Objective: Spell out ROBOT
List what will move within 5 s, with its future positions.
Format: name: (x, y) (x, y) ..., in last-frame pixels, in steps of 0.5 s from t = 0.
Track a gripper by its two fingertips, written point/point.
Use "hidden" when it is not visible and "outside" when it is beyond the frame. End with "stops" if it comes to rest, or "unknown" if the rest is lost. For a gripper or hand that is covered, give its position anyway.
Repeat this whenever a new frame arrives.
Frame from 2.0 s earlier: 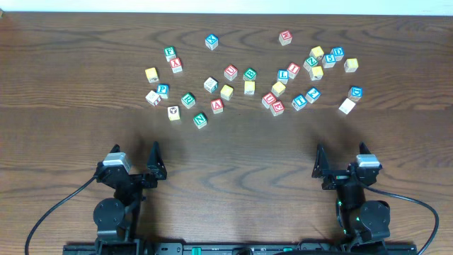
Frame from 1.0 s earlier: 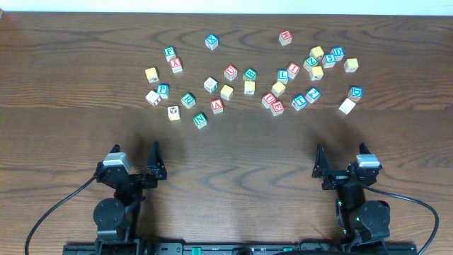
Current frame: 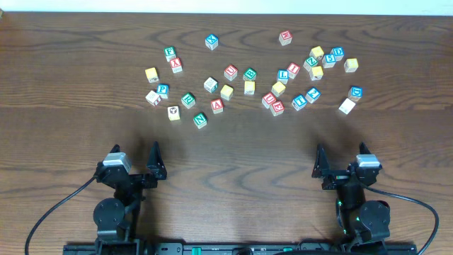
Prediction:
robot's left gripper: (121, 146)/(156, 144) (121, 146)/(156, 144) (121, 146)/(156, 144) (122, 146)/(157, 144) (112, 130)/(153, 131) (123, 64)/(164, 71) (151, 64)/(181, 74) (166, 70)/(191, 83) (160, 67)/(186, 82) (172, 80)/(195, 96) (173, 86)/(196, 102)

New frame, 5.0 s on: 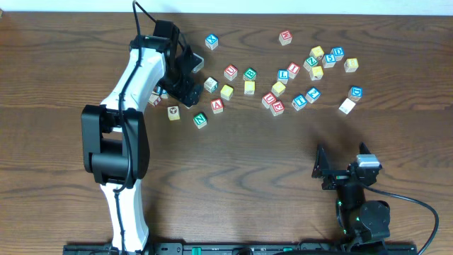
robot's left gripper: (173, 86)/(196, 102) (175, 91)/(197, 106) (180, 88)/(202, 103) (181, 94)/(202, 109) (181, 95)/(198, 107) (187, 99)/(193, 103) (185, 98)/(191, 102) (169, 57)/(178, 62) (158, 104)/(168, 104) (200, 139)/(209, 139) (199, 143)/(207, 144)

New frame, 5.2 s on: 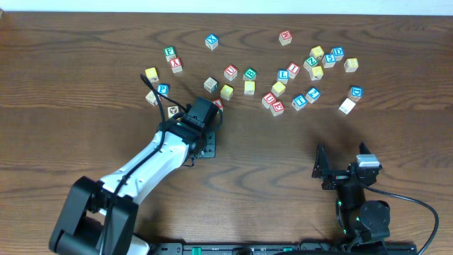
robot's left gripper: (198, 147)/(206, 147) (199, 146)/(207, 146) (198, 148)/(206, 148) (199, 146)/(207, 146) (199, 145)/(208, 146) (200, 144)/(208, 144) (199, 147)/(207, 147) (197, 147)/(209, 147) (195, 148)/(210, 149) (196, 132)/(214, 134) (190, 130)/(218, 136)

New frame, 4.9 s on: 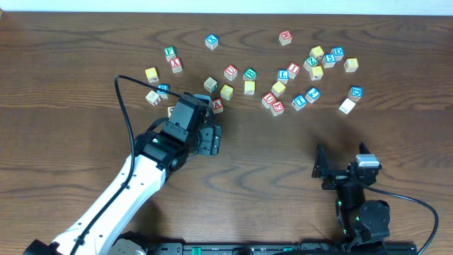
robot's left gripper: (191, 129)/(218, 134) (190, 128)/(222, 141) (209, 95)/(239, 111) (217, 97)/(243, 113) (223, 85)/(249, 101) (217, 81)/(243, 96) (222, 85)/(245, 100) (224, 87)/(244, 100) (225, 85)/(244, 98) (224, 88)/(244, 101) (227, 91)/(241, 99)

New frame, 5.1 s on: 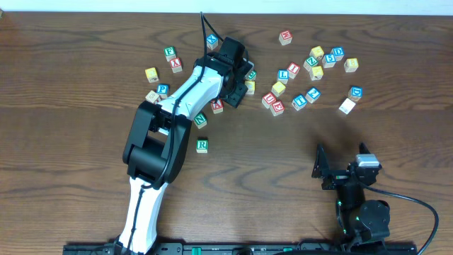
robot's left gripper: (227, 91)/(240, 99) (225, 90)/(238, 98) (225, 90)/(236, 97) (226, 90)/(235, 97) (227, 92)/(234, 97) (227, 92)/(234, 96) (229, 81)/(236, 85) (212, 74)/(222, 79) (185, 116)/(195, 118) (195, 144)/(204, 144) (213, 153)/(221, 154)

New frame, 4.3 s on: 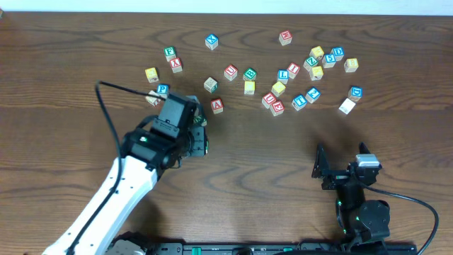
robot's left gripper: (192, 136)/(201, 136) (213, 150)/(222, 151) stops

